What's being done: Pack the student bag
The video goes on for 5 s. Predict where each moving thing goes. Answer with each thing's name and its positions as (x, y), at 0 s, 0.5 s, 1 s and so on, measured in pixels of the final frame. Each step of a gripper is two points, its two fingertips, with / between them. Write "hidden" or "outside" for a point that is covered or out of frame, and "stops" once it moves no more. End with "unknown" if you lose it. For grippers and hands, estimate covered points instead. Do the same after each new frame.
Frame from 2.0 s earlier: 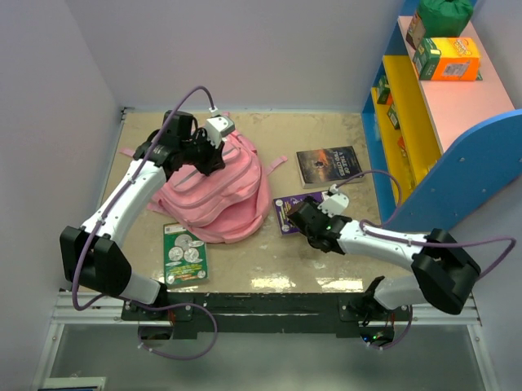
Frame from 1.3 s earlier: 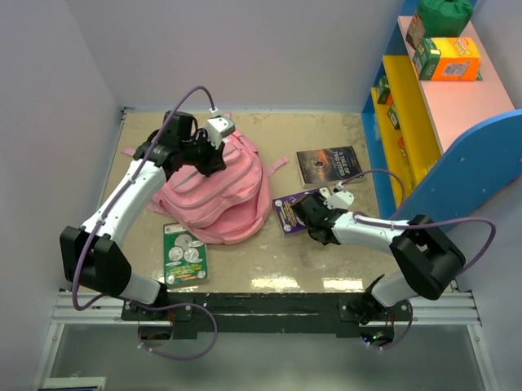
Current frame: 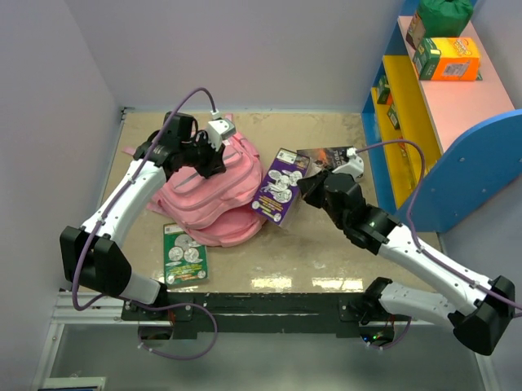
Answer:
purple book: (281, 187) (262, 215) (253, 216) (245, 218) (244, 218) (236, 218) (228, 204) hidden (227, 188) (224, 191) (223, 192)
robot's left gripper: (225, 168)/(226, 169) (225, 167)/(226, 168) (229, 168)/(230, 168) (229, 167)/(229, 168) (228, 166)/(229, 166) (227, 165)/(228, 166) (227, 164)/(227, 165) (215, 157)/(216, 158) (219, 152)/(220, 153) (220, 158)/(221, 158) (221, 161)/(221, 161)
robot's right gripper: (300, 182)/(300, 182) (280, 203)/(280, 203) (263, 204)/(263, 204) (255, 203)/(272, 209) (254, 235)/(271, 238) (248, 233)/(252, 233) (235, 213)/(239, 212) (221, 200)/(230, 201) (251, 190)/(267, 192) (293, 173)/(312, 175) (305, 167)/(323, 167)

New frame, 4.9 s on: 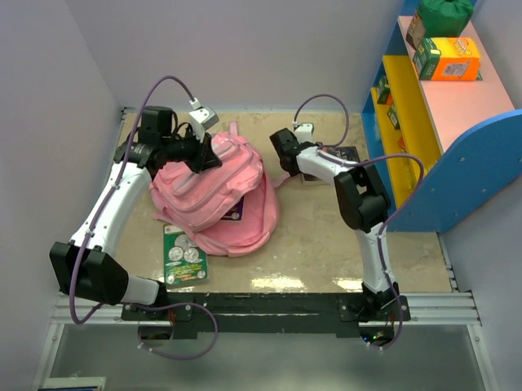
dark book, A Tale of Two Cities: (331, 165) (336, 165) (337, 171) (336, 173) (333, 173) (333, 175) (334, 188) (322, 194) (321, 195) (314, 192) (311, 196)
robot's right gripper: (303, 166)/(321, 167) (310, 169)/(312, 169) (310, 176)/(310, 176) (299, 206)/(304, 206) (308, 155)/(321, 163) (312, 160)/(320, 164) (311, 185)/(315, 187) (305, 203)/(318, 208) (334, 195)/(350, 202) (334, 193)/(334, 193) (329, 191)/(329, 191)

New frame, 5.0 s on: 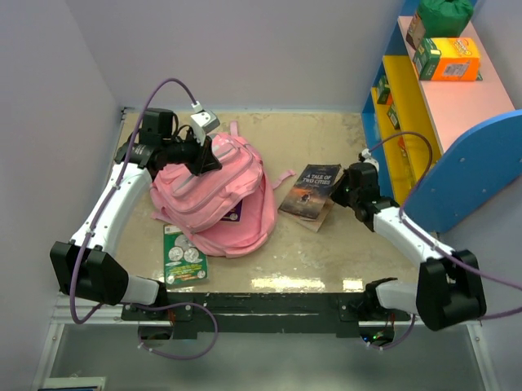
purple book: (223, 193) (223, 193) (223, 193) (223, 193) (222, 193) (221, 194) (219, 195) (219, 195) (219, 195) (219, 195) (212, 190)
dark book, A Tale of Two Cities: (311, 196) (322, 219) (315, 226) (319, 224) (306, 223) (278, 224) (274, 231) (287, 233) (292, 234) (293, 235) (276, 233)
robot's right gripper: (329, 191)/(329, 191) (326, 198)/(326, 198) (322, 221)/(328, 224) (325, 223)/(325, 223) (302, 187)/(302, 187) (260, 193)/(260, 193) (271, 228)/(275, 230) (280, 229)/(303, 232) (296, 226)/(321, 228) (299, 243)/(323, 245) (283, 244)/(295, 249)

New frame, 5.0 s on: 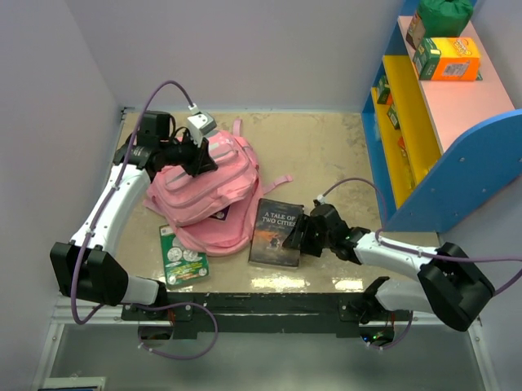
dark book, A Tale of Two Cities: (277, 233) (263, 231) (259, 231) (261, 228) (270, 225) (266, 229) (257, 243) (277, 252) (279, 252) (278, 252) (270, 249)
green book with coin pictures: (184, 254) (172, 249) stops
robot's right gripper: (283, 244)/(295, 249) (278, 242)/(278, 242) (261, 226)/(261, 227) (255, 217)/(255, 217) (258, 215)/(258, 215) (232, 202)/(232, 202) (231, 219)/(231, 219) (235, 231)/(255, 230) (273, 238)/(294, 240) (292, 252)/(318, 261) (291, 246)/(302, 252)

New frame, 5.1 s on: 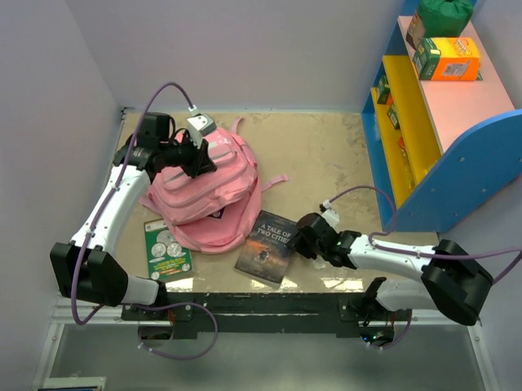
pink backpack: (206, 189) (205, 188) (205, 187) (205, 184) (205, 182) (205, 181) (204, 180) stops
dark book, A Tale of Two Cities: (268, 248) (268, 247) (273, 248) (276, 251) (277, 253) (278, 253) (279, 253) (282, 252) (290, 251) (298, 253) (289, 254)
robot's left gripper: (217, 167)/(217, 167) (215, 166)/(216, 167) (218, 172)/(219, 173) (225, 171)/(226, 172) (230, 165)/(240, 181) (246, 246)/(248, 256) (254, 243)/(261, 252) (262, 242)/(269, 249) (268, 257)/(270, 260) (272, 258)/(274, 261) (270, 253)/(274, 261)
robot's right gripper: (290, 246)/(292, 247) (292, 244)/(293, 244) (292, 236)/(292, 236) (287, 214)/(287, 214) (286, 242)/(306, 245) (290, 250)/(308, 256) (290, 250)/(307, 257) (287, 244)/(304, 251) (294, 238)/(305, 243) (297, 243)/(307, 245) (295, 242)/(304, 243)

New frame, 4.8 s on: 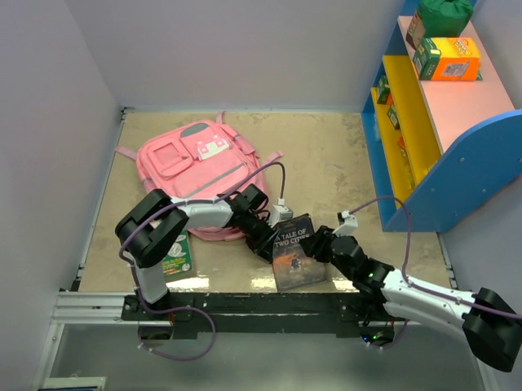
pink backpack: (202, 178) (202, 178) (202, 178) (202, 178) (198, 174) (192, 168) stops
dark book, A Tale of Two Cities: (298, 253) (270, 255) (263, 255) (263, 255) (263, 255) (263, 255) (265, 255) (268, 256) (274, 256) stops
robot's left gripper: (272, 258)/(274, 261) (284, 189)/(291, 215) (259, 204)/(264, 230) (250, 246)/(253, 266) (250, 234)/(258, 251) (250, 226)/(260, 246) (266, 229)/(271, 248) (277, 233)/(279, 248) (270, 233)/(273, 248) (248, 177)/(258, 200) (219, 163)/(235, 185)
robot's right gripper: (297, 243)/(307, 244) (291, 256)/(291, 256) (287, 258)/(300, 261) (284, 250)/(301, 256) (283, 249)/(299, 255) (280, 249)/(295, 255) (270, 250)/(282, 256) (283, 255)/(292, 260) (292, 250)/(299, 254) (297, 246)/(302, 249) (297, 246)/(301, 249)

